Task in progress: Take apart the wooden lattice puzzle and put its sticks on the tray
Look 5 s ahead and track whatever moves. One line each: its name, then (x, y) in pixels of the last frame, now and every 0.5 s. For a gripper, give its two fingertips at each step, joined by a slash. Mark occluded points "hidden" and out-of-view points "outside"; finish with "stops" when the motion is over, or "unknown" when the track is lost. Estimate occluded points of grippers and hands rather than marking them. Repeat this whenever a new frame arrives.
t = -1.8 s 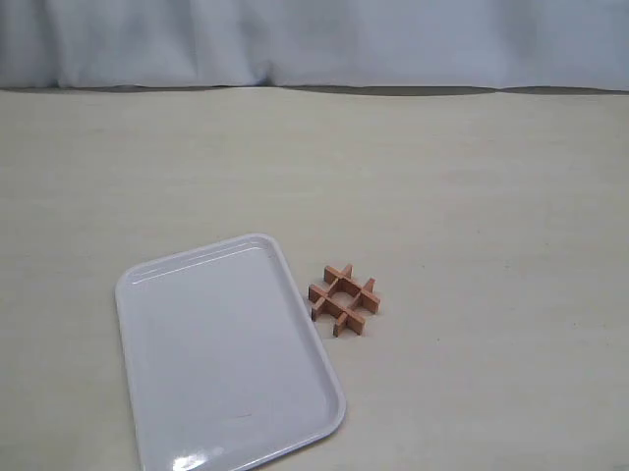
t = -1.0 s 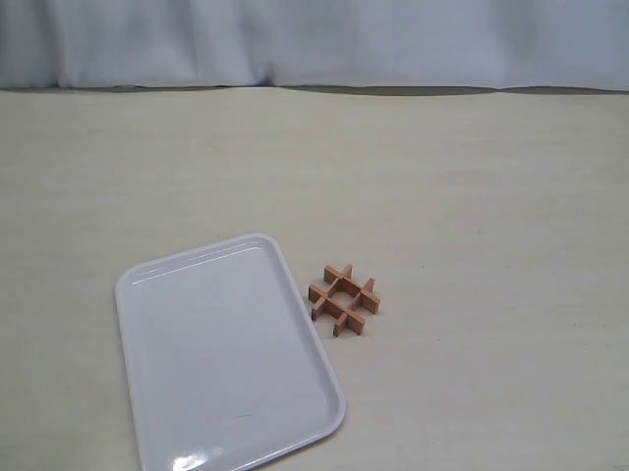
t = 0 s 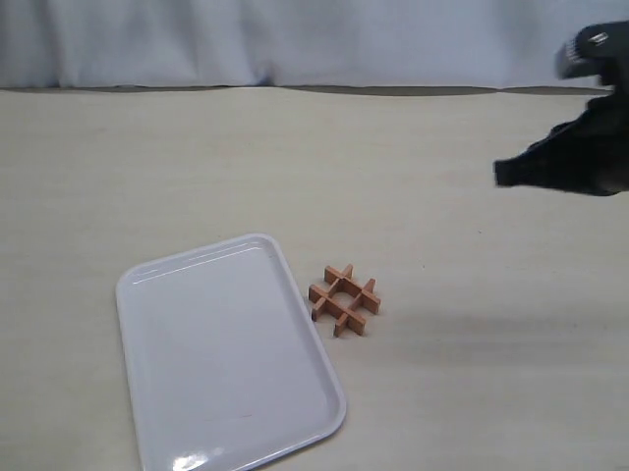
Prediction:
notched wooden stick: (336, 309) (336, 309) (336, 309) (336, 309) (336, 309) (336, 309) (336, 309) (336, 309) (335, 306) (338, 291) (320, 276)
robot's right gripper: (529, 158)/(534, 157) (425, 253)/(428, 250) (405, 276)/(423, 259) (360, 338)/(379, 315) (356, 343)/(374, 321) (351, 344)/(367, 316) (343, 332)/(360, 304) (342, 340)/(359, 313) (350, 333)/(361, 315) (359, 322)/(362, 317) (359, 282)/(363, 276)

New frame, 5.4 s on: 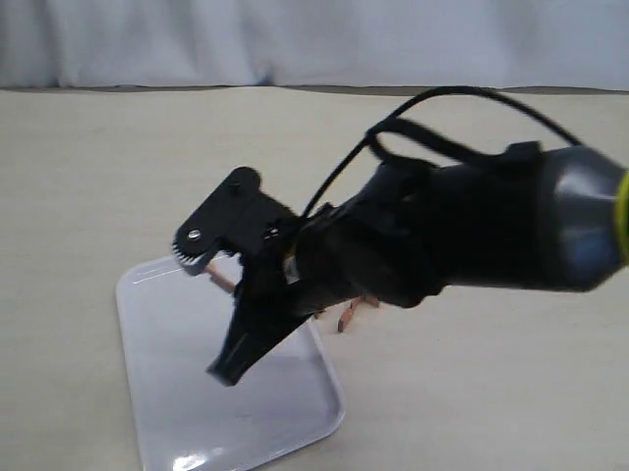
notched wooden stick: (236, 290) (167, 322) (170, 335) (177, 340) stops
notched wooden stick: (353, 287) (353, 287) (353, 287) (353, 287) (353, 287) (353, 287) (354, 286) (354, 278) (269, 297) (185, 316) (187, 317)
robot's right gripper: (250, 306)/(255, 300) (181, 339)/(194, 324) (202, 365)/(241, 303) (375, 292)/(414, 249) (373, 310)/(406, 265) (369, 315)/(389, 286) (367, 306)/(380, 287) (380, 291)/(383, 286) (317, 265)/(322, 261) (196, 322)/(210, 312) (160, 314)/(215, 275)

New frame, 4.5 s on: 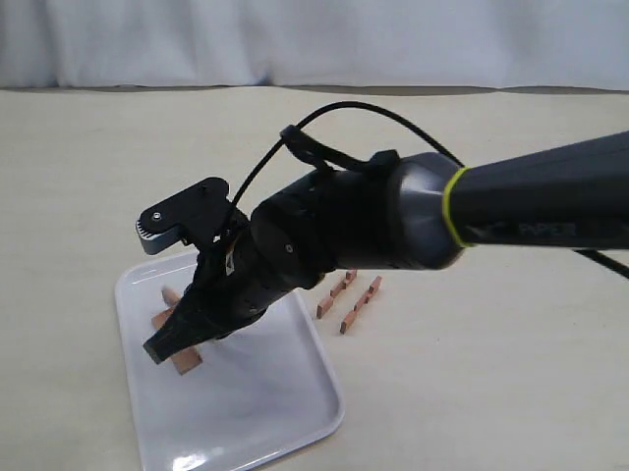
robot's right gripper: (196, 322)/(210, 312) (160, 314)/(215, 275) (212, 322)/(256, 279) (345, 268)/(375, 236) (362, 305)/(416, 245) (340, 325)/(392, 265) (345, 324)/(397, 270) (353, 307)/(397, 261) (264, 304)/(317, 252) (206, 311)/(262, 268) (198, 315)/(269, 264)

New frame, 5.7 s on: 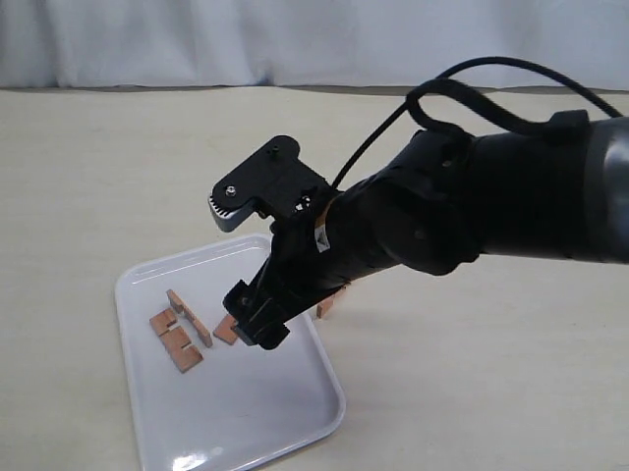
notched wooden stick: (337, 289) (337, 289) (337, 289) (337, 289) (337, 289) (337, 289) (338, 292) (304, 239) (232, 309) (239, 325) (239, 325)
robot's right gripper: (237, 317)/(304, 247) (289, 294)/(354, 234) (318, 285)/(386, 234) (310, 305)/(374, 256) (297, 299)/(365, 263) (307, 291)/(367, 280) (311, 301)/(360, 300) (301, 231)/(306, 230) (227, 307)/(233, 304) (201, 306)/(261, 268) (397, 316)/(400, 313)

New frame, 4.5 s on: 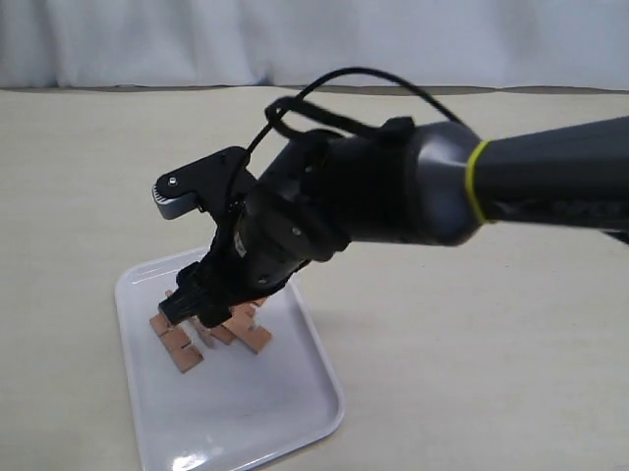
robot's right gripper: (201, 306)/(261, 268) (397, 316)/(400, 313) (614, 191)/(619, 190) outside outside outside outside outside outside outside outside

